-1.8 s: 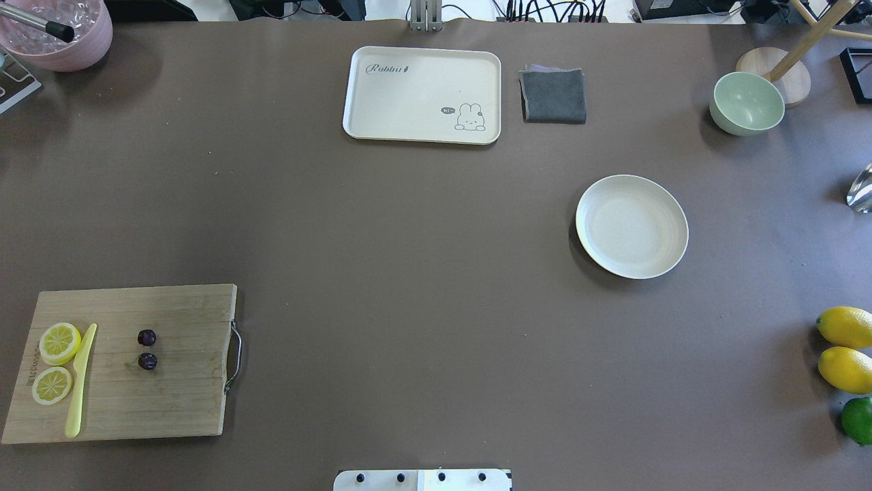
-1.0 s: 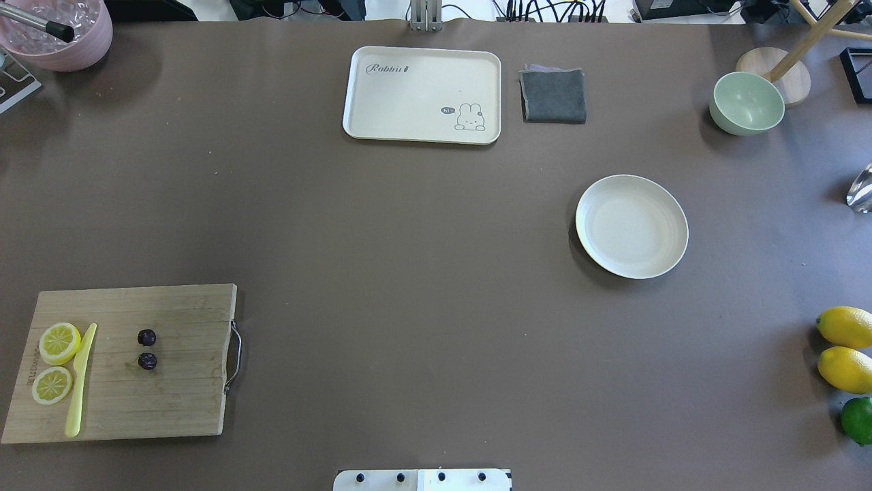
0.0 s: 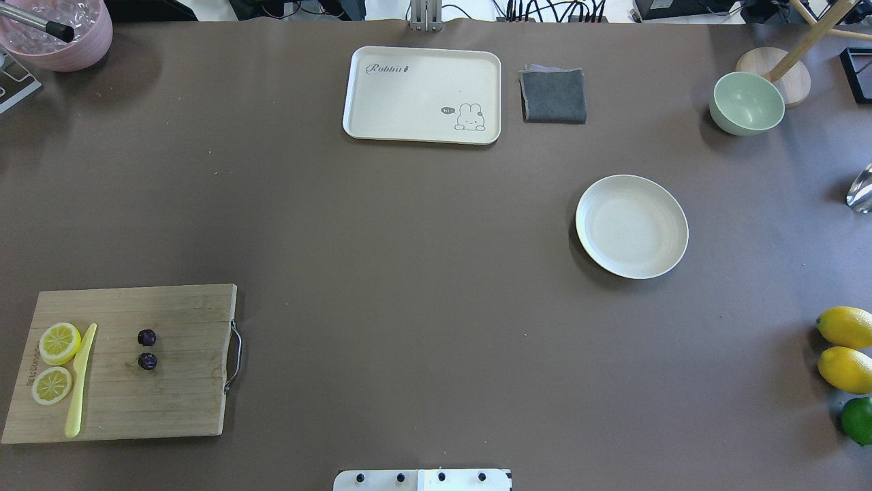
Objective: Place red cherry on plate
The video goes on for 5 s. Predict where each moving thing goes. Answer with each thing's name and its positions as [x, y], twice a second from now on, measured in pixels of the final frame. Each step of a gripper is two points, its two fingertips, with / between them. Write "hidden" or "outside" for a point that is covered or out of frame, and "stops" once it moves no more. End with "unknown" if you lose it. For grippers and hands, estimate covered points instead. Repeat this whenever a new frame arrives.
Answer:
round cream plate: [632, 226] [632, 226] [632, 226] [632, 226] [632, 226] [624, 224] [579, 230] [499, 246] [453, 263] [435, 279] [425, 287]
robot's left gripper: outside outside outside outside outside outside outside [37, 286]/[88, 277] [94, 326]/[139, 321] [125, 329]/[164, 325] [133, 332]/[161, 330]
robot's right gripper: outside outside [769, 196]/[814, 196] [690, 206]/[731, 209] [670, 224]/[703, 226] [675, 228]/[681, 229] [632, 217]/[634, 217] [543, 246]/[545, 247] [494, 281]/[497, 282] [481, 293]/[483, 294] [468, 281]/[491, 289]

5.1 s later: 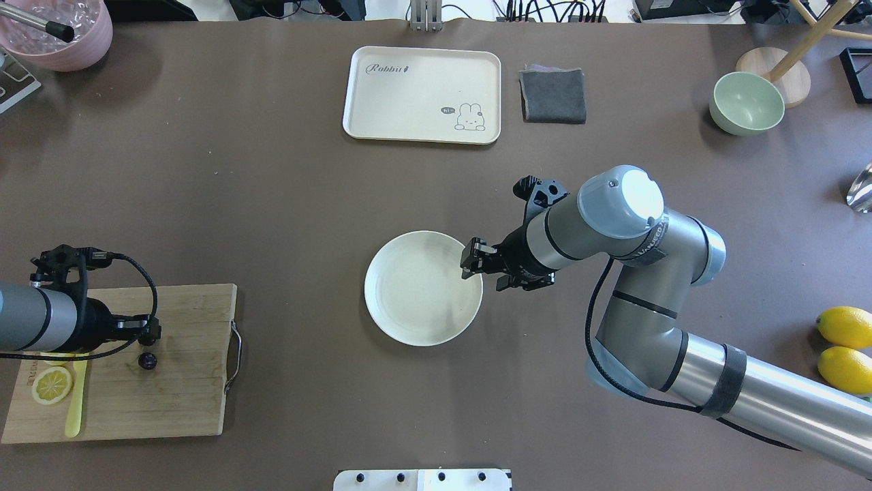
joined pair of dark red cherries: [147, 349] [154, 349] [191, 340] [316, 289] [390, 277] [410, 285] stops
robot's left gripper: [136, 334]/[161, 332] [148, 340]/[159, 339] [188, 327]/[196, 327] [314, 278]/[322, 277] [387, 266]/[394, 264] [402, 274]/[413, 272] [349, 242]/[388, 238] [167, 173]/[220, 184] outside outside outside
robot's right gripper: [467, 275]/[495, 285] [480, 244]/[525, 263] [577, 180]/[625, 202] [723, 185]/[773, 195] [806, 216]/[857, 218] [816, 223]/[867, 224] [827, 214]/outside [851, 204]/outside outside outside outside

